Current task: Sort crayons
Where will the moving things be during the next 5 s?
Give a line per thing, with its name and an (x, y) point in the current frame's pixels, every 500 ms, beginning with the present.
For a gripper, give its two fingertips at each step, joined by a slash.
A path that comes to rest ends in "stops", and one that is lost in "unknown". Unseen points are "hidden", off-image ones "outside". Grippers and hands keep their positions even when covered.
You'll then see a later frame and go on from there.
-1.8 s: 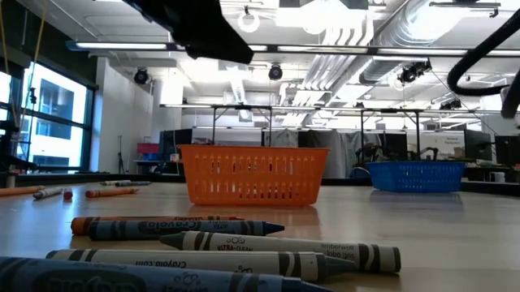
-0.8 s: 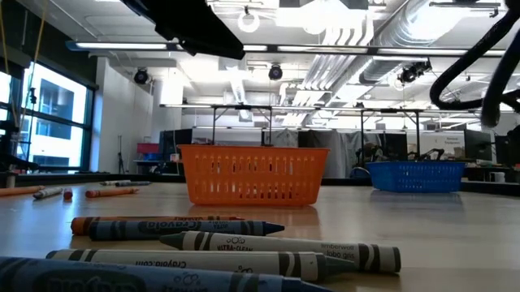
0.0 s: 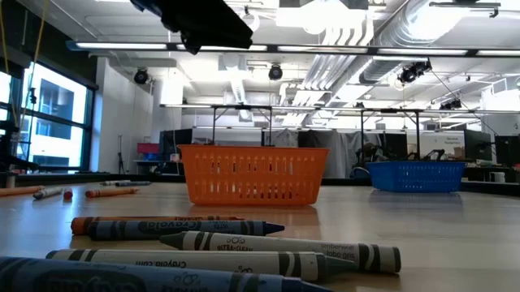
dark crayon: hidden hidden hidden hidden hidden (212, 3) (217, 10) (219, 14) stops
robot's left gripper: (252, 44)/(253, 38) (251, 42)/(251, 35) (247, 32)/(247, 24) outside outside outside outside outside (225, 2)/outside outside outside
robot's right gripper: outside outside outside outside (214, 3)/(214, 3) outside (218, 9)/(218, 9) (218, 11)/(218, 11) (218, 10)/(218, 10) (219, 12)/(219, 12) (220, 17)/(223, 23)

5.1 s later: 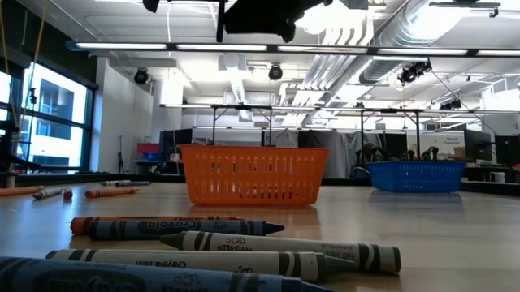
dark crayon: (221, 14) (196, 11) hidden hidden hidden hidden hidden hidden hidden hidden hidden
robot's left gripper: outside outside outside outside outside outside outside outside outside (201, 1)/outside outside
robot's right gripper: (223, 22)/(226, 29) (263, 30)/(265, 42) (287, 45)/(289, 57) (284, 42)/(287, 55) (287, 39)/(289, 52) (288, 40)/(290, 53) (293, 44)/(295, 56) (300, 50)/(304, 62) (374, 60)/(374, 74) outside outside

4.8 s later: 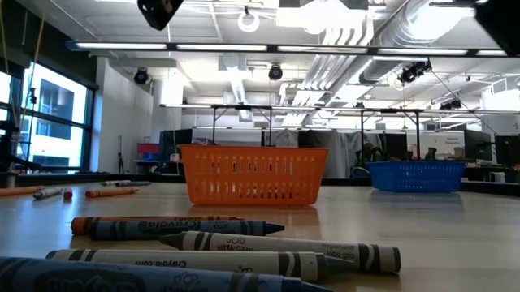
dark crayon: hidden hidden hidden hidden (435, 12) hidden (385, 12) (400, 79) (409, 114) (404, 122) (403, 123)
robot's left gripper: outside outside outside outside outside outside outside outside (186, 1)/(194, 4) (206, 2)/(212, 1) (206, 2)/(212, 0)
robot's right gripper: outside outside outside outside outside outside (383, 18)/(383, 18) (404, 87)/(404, 87) (414, 120)/(414, 120) (409, 129)/(409, 129) (410, 129)/(410, 129)

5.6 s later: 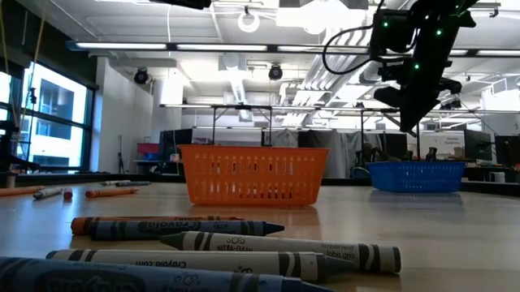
robot's left gripper: (206, 5)/(211, 4) (206, 5)/(211, 4) (205, 6)/(211, 4) (203, 13)/(207, 12) (207, 14)/(212, 11) (217, 24)/(221, 21) (218, 23)/(221, 20) (217, 23)/(221, 21) (217, 23)/(221, 20) (216, 26)/(220, 23) (216, 27)/(220, 24)
robot's right gripper: (405, 131)/(405, 131) (404, 137)/(408, 136) (407, 145)/(413, 147) (502, 129)/(506, 136) outside outside outside outside (375, 75)/(375, 75) (372, 101)/(372, 101) (336, 123)/(339, 131)

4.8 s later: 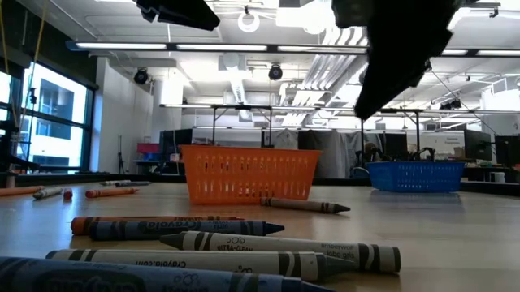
brown crayon: (305, 205) (305, 205) (305, 205) (305, 205) (321, 207) (338, 209) (405, 194) (412, 133) (361, 57) (361, 62) (361, 67)
robot's left gripper: (216, 27)/(220, 24) (215, 29)/(218, 25) (210, 21)/(211, 16) stops
robot's right gripper: (360, 115)/(360, 119) (321, 175)/(333, 181) (300, 189)/(315, 196) (294, 212)/(307, 213) (312, 217)/(315, 216) (368, 240)/(368, 239) (454, 205)/(454, 205) (421, 171)/(421, 172) (337, 2)/(337, 2) (335, 64)/(335, 64) (360, 71)/(360, 71)

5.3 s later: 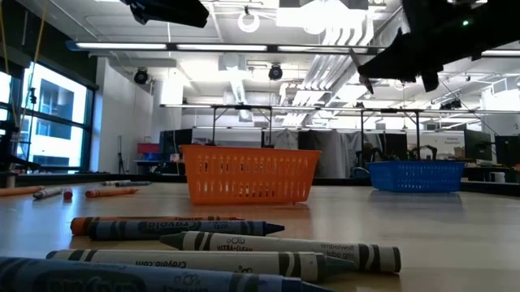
brown crayon: (361, 71) (386, 117) (407, 150) (405, 157) hidden hidden hidden hidden hidden hidden hidden
robot's left gripper: (207, 23)/(209, 17) (207, 24)/(209, 18) (207, 24)/(209, 18) (207, 24)/(209, 18) (206, 25)/(208, 19) (206, 27)/(208, 21) (233, 16)/(232, 10) (236, 0)/outside (185, 24)/(169, 0) (119, 80)/(95, 61) (125, 163)/(100, 156)
robot's right gripper: (359, 73)/(359, 73) (384, 119)/(385, 119) (407, 154)/(408, 154) (408, 162)/(408, 162) (402, 162)/(411, 162) (352, 113)/(362, 120) (344, 55)/(349, 70) (352, 11)/(353, 45) outside/(380, 19) (411, 76)/(397, 100) (439, 101)/(419, 116)

